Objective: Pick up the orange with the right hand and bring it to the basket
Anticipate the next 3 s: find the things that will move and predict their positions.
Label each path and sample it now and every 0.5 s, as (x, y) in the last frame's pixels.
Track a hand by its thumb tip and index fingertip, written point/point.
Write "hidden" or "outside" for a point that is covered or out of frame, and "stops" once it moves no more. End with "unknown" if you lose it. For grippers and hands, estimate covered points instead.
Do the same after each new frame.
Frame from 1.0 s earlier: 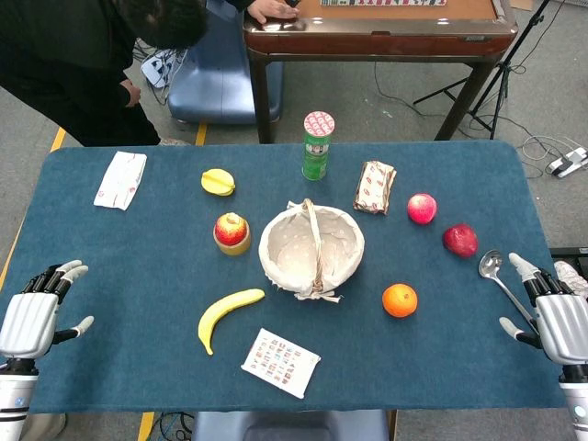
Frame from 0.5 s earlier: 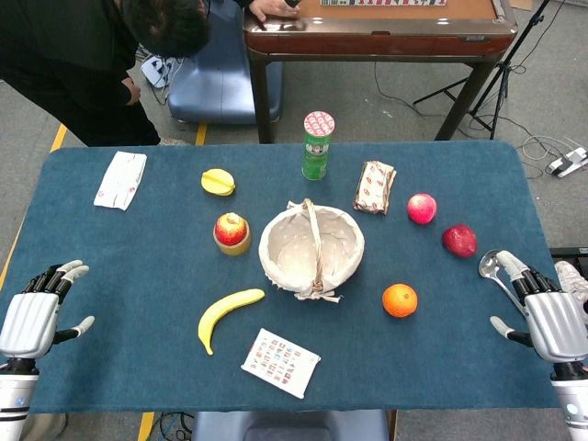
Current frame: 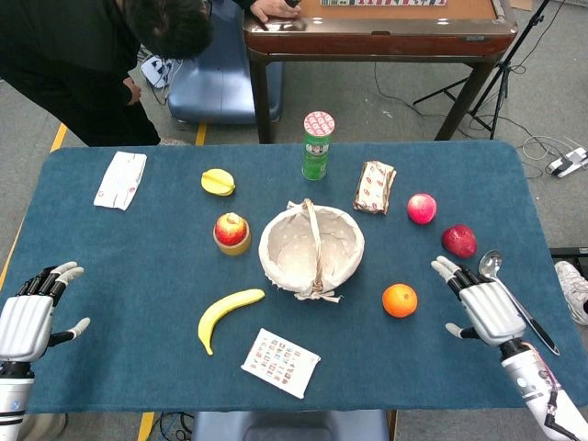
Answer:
orange: (400, 300) (400, 300) (400, 300) (411, 281) (386, 246) (348, 246) (321, 251)
right robot hand: (447, 326)/(433, 264) (415, 327)/(395, 270) (403, 319)/(383, 272) (413, 300)/(400, 264) (388, 266)/(374, 228) (358, 264)/(343, 223) (363, 260)/(345, 209)
human hand on the left: (140, 89)/(133, 103) (140, 89)/(133, 103) (140, 89)/(133, 103) (140, 89)/(133, 103) (139, 89)/(133, 103) (136, 94)/(130, 107) (127, 112)/(123, 122)
human hand on the right: (266, 21)/(298, 14) (267, 20)/(298, 13) (264, 21)/(296, 14) (266, 23)/(298, 15) (261, 23)/(294, 16) (216, 22)/(245, 20) (114, 22)/(124, 21)

